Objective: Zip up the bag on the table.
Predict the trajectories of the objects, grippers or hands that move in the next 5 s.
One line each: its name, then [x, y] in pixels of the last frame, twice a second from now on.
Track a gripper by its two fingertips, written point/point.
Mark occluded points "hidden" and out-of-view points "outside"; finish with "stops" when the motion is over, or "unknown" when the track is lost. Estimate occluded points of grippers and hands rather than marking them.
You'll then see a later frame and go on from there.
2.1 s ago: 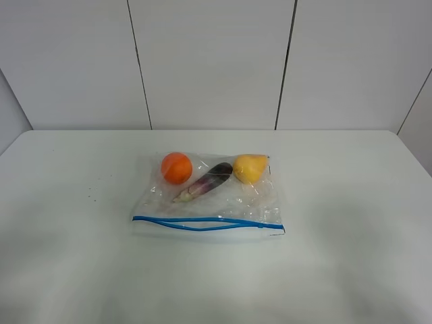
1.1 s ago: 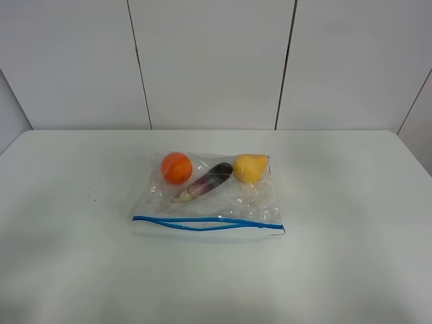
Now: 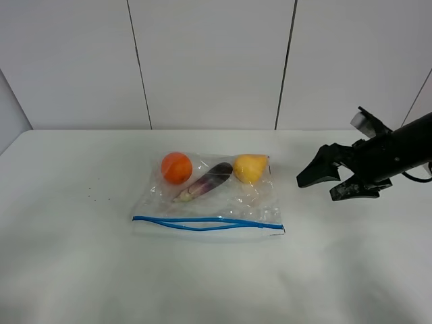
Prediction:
clear zip bag with blue zipper: [210, 192] [210, 192] [210, 192] [210, 192] [210, 192] [210, 191] [209, 191] [209, 190] [208, 189] [208, 185] [208, 168]
orange: [177, 168] [177, 168] [177, 168] [177, 168] [177, 168] [177, 168] [177, 167] [177, 166] [177, 165] [178, 163] [180, 156]
purple eggplant: [205, 182] [205, 182] [205, 182] [205, 182] [205, 182] [205, 182] [205, 181] [205, 181] [205, 180] [205, 178] [206, 168]
right gripper: [298, 183]/[331, 196] [284, 190]/[311, 206] [271, 196]/[290, 216] [265, 200]/[280, 220] [263, 201]/[277, 220] [262, 203]/[274, 220] [264, 207]/[272, 219] [265, 211]/[270, 219] [266, 213]/[268, 218] [265, 207]/[267, 212] [265, 180]/[267, 185]

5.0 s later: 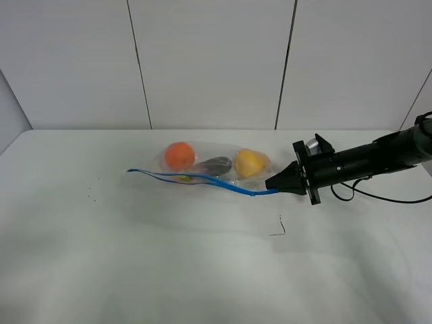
clear zip bag with blue zipper: [208, 169] [211, 158] stops
orange: [180, 157] [187, 152] [188, 152] [187, 152] [187, 152] [187, 152] [187, 152] [187, 152] [187, 152] hidden hidden
left gripper: outside outside outside outside outside outside outside outside [149, 98]/[161, 150] [194, 115]/[201, 160] [227, 137]/[229, 176]
right gripper: [265, 182]/[267, 187] [266, 161]/[267, 166] [264, 159]/[265, 165] [259, 160]/[260, 165] stops

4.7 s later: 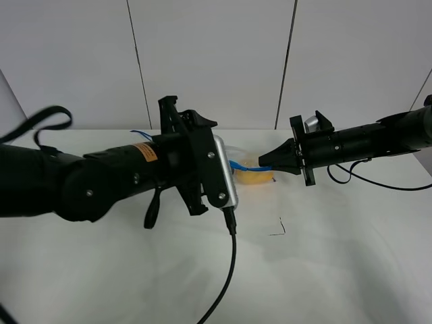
left gripper: [217, 124]/[221, 166] [232, 144]/[233, 181] [245, 154]/[246, 186] [251, 157]/[253, 177] [252, 163]/[254, 169] [247, 161]/[248, 167] [209, 152]/[210, 157] [177, 146]/[178, 151] [148, 140]/[149, 146] [135, 137]/[138, 143] [117, 132]/[128, 145]

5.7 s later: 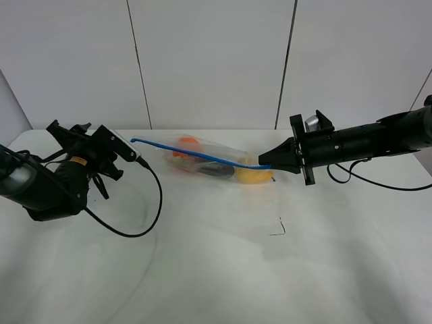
left gripper: [90, 124]/[113, 148] [52, 139]/[93, 144] [80, 159]/[102, 153] [85, 153]/[117, 156] [53, 160]/[91, 159] [36, 174]/[78, 173] [0, 201]/[36, 200] outside outside outside outside

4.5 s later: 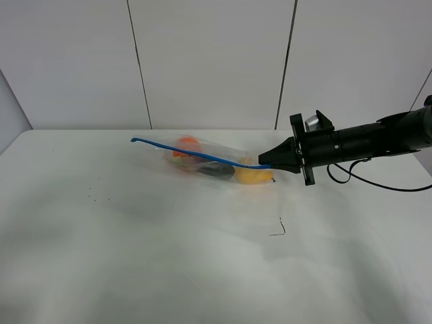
clear zip bag with blue zipper: [209, 159] [209, 159] [204, 162] [202, 184] [200, 194] stops
orange: [187, 151] [187, 151] [187, 153] [181, 159] stops
purple eggplant: [205, 167] [205, 167] [203, 168] [201, 176] [200, 180] stops
yellow pear: [253, 171] [253, 171] [251, 171] [251, 178] stops
right gripper: [259, 158]/[259, 163] [259, 158]/[259, 163] [254, 148]/[267, 179] [282, 157]/[311, 175] [312, 157]/[351, 164] [329, 157]/[373, 159] [358, 180]/[404, 179] [398, 247]/[426, 249] [423, 263]/[431, 266] outside outside

